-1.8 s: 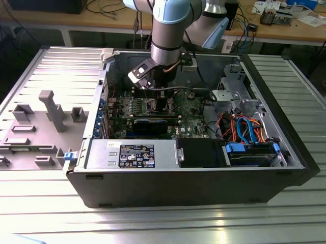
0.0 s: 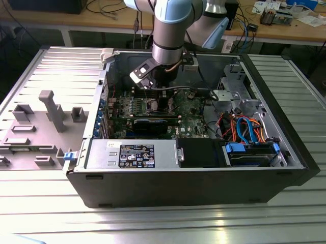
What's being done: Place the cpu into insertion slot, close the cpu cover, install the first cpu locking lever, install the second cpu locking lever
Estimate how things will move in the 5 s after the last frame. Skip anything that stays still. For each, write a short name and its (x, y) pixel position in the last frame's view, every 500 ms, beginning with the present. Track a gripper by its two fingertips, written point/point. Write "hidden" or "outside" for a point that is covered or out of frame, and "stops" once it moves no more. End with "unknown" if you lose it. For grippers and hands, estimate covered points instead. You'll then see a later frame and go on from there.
gripper: (160, 112)/(159, 101) (161, 111)/(160, 100) (162, 111)/(161, 100) (162, 111)/(161, 100) (162, 108)/(161, 97) (162, 105)/(161, 97) (161, 103)/(161, 102) (161, 100)/(161, 100) (162, 97)/(162, 97) stops

